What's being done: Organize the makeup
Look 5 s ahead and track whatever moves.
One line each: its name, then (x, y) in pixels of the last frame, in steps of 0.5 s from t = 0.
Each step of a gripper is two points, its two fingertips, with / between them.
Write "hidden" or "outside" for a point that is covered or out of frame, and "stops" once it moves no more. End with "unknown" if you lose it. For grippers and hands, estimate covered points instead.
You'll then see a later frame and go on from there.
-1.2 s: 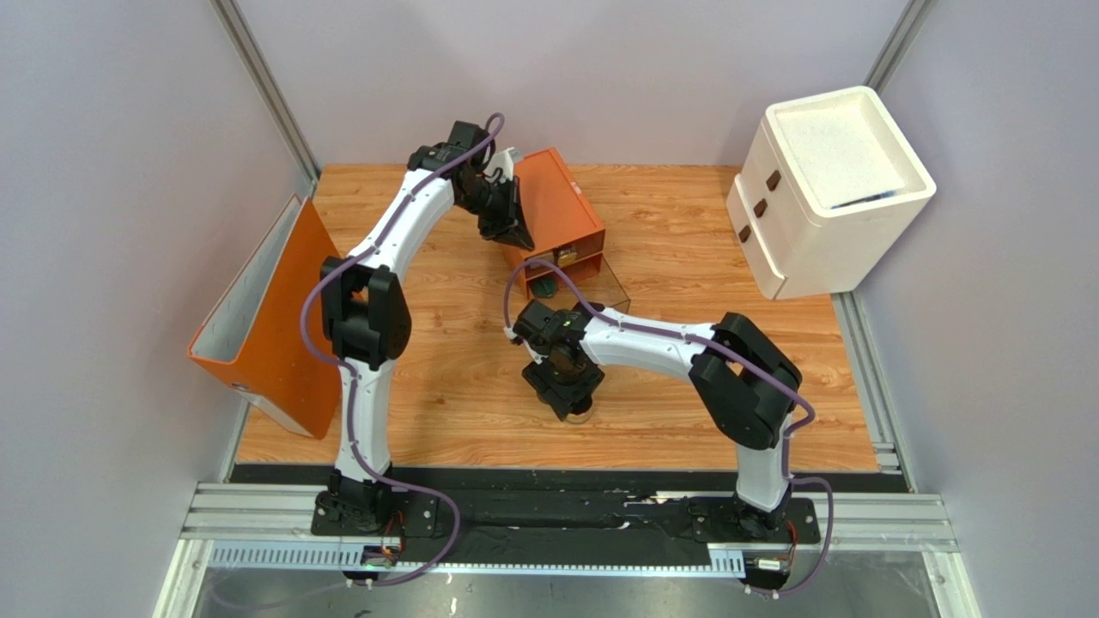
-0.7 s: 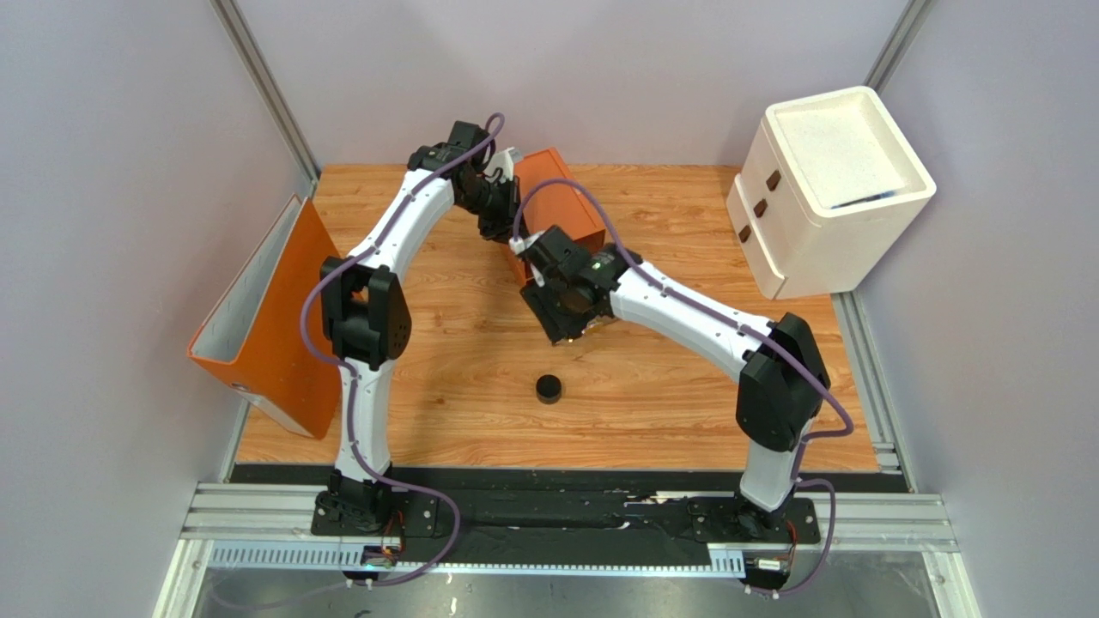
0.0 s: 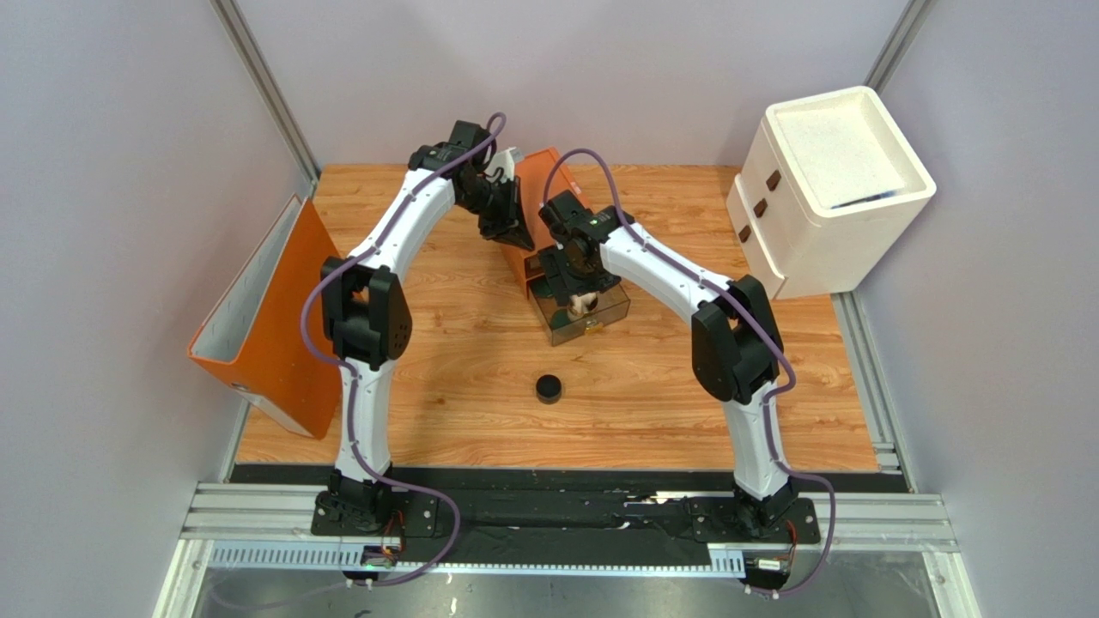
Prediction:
round beige makeup compact: (582, 302) (581, 305) hidden hidden (580, 306) (580, 306) (580, 306) (580, 306) (580, 306) (580, 306) (569, 283)
small black round jar: (548, 390) (548, 390) (548, 390) (548, 390) (545, 390) hidden hidden (555, 302) (555, 304) (555, 304) (545, 286)
clear drawer of the orange organizer: (577, 304) (577, 304) (577, 304) (577, 304) (577, 304) (577, 304) (577, 304) (577, 304) (577, 304) (577, 304) (566, 285)
robot's right gripper: (569, 303)/(601, 290) (558, 305)/(594, 288) (526, 407)/(550, 380) (535, 404)/(558, 378) (540, 400)/(552, 387) (529, 348)/(544, 336) (549, 290)/(566, 281) (539, 294)/(574, 278) (598, 301)/(598, 301) (608, 341)/(608, 341) (589, 313)/(589, 313)

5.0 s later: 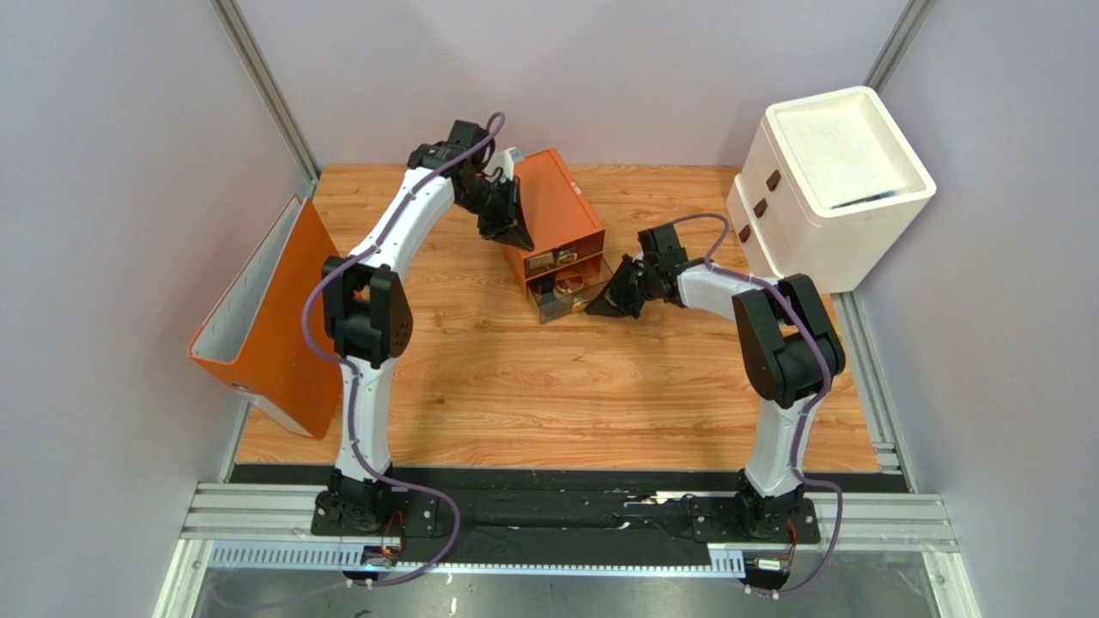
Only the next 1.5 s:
clear drawer of the orange organizer: (565, 283) (557, 268) stops
robot's left gripper: (532, 248)/(532, 248) (531, 248)/(531, 248) (524, 241)/(524, 241) (477, 191)/(519, 194)
robot's right gripper: (587, 309)/(587, 309) (572, 286)/(572, 286) (589, 282)/(589, 282) (623, 272)/(654, 282)

